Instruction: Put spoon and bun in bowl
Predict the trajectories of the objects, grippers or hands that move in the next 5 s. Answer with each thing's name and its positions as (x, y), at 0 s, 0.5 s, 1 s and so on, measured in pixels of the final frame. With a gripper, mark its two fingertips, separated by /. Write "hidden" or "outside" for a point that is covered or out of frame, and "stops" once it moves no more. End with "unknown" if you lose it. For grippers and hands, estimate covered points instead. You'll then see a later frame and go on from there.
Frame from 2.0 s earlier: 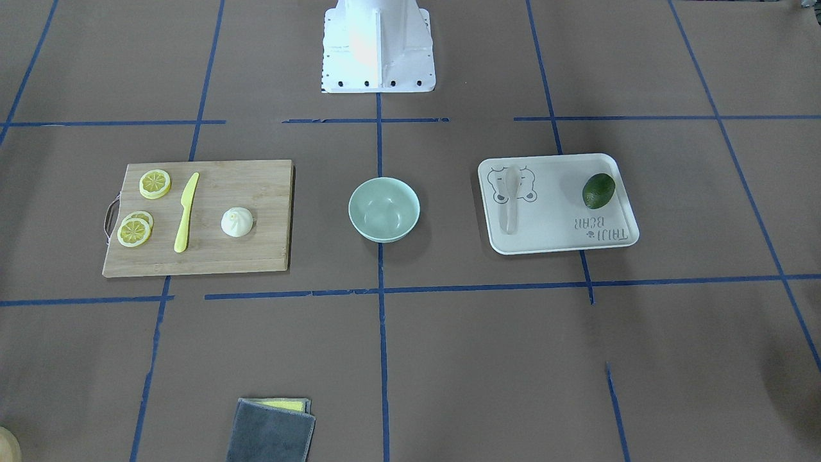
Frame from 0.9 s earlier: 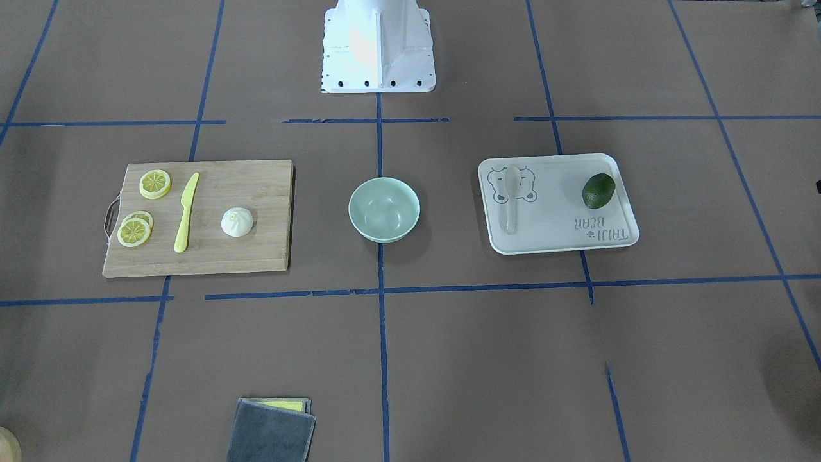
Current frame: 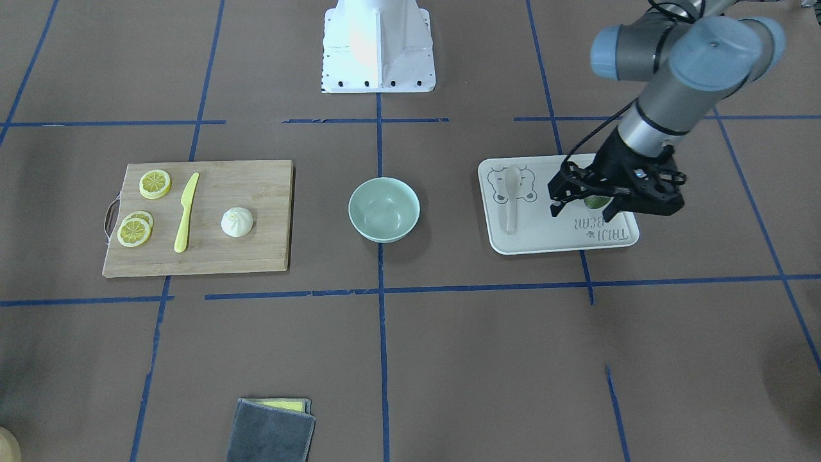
white spoon: (511, 198) (511, 198) (511, 198) (511, 198) (511, 198) (511, 197) (512, 196) (515, 195) (506, 193) (469, 190) (457, 190)
robot's left gripper: (600, 220)/(552, 215) (550, 213)/(506, 211) (537, 216)/(496, 214) (531, 215)/(495, 214) (528, 213)/(493, 211) (526, 213)/(496, 212) (514, 212)/(506, 212) (522, 199)/(514, 199) (515, 206)/(507, 207) (478, 203)/(470, 205) (471, 203)/(462, 204)
robot's right gripper: outside (8, 216)/outside (61, 201)/(11, 207) (100, 197)/(50, 203) (130, 194)/(81, 200) (144, 189)/(95, 196) (147, 189)/(98, 195) (175, 191)/(126, 197) (241, 196)/(194, 200) (269, 212)/(223, 216) (264, 219)/(219, 222)

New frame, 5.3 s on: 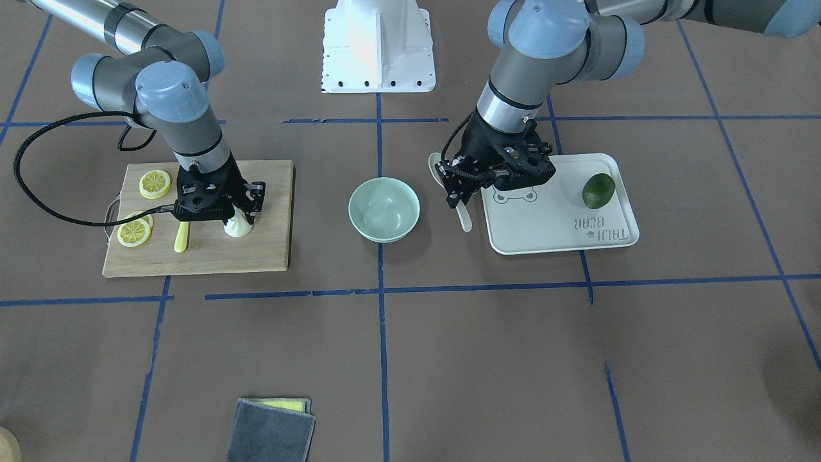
white spoon: (450, 190) (418, 203) (394, 214) (389, 220) stops
white bun: (237, 222) (233, 224) (234, 225) (251, 224) (304, 216) (375, 205) (395, 200) (399, 203) stops
robot's left gripper: (461, 206)/(453, 207) (414, 221)/(407, 223) (405, 232)/(396, 234) (443, 223)/(403, 228) (523, 224)/(474, 228) (639, 239)/(581, 239) (788, 249)/(716, 248) outside outside outside outside
robot's right gripper: (255, 222)/(226, 223) (240, 224)/(231, 225) (236, 224)/(229, 224) (256, 221)/(251, 222) (320, 208)/(315, 209) (380, 203)/(375, 204) (403, 198)/(384, 202) (416, 189)/(370, 199) (398, 187)/(348, 196) (296, 191)/(240, 198) (143, 198)/(79, 208)

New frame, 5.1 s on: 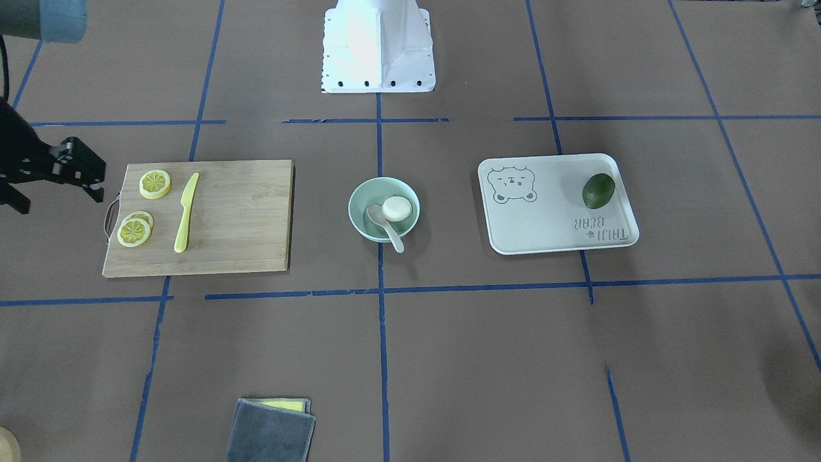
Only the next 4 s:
robot's right gripper: (100, 198)/(32, 208) outside outside outside outside stops

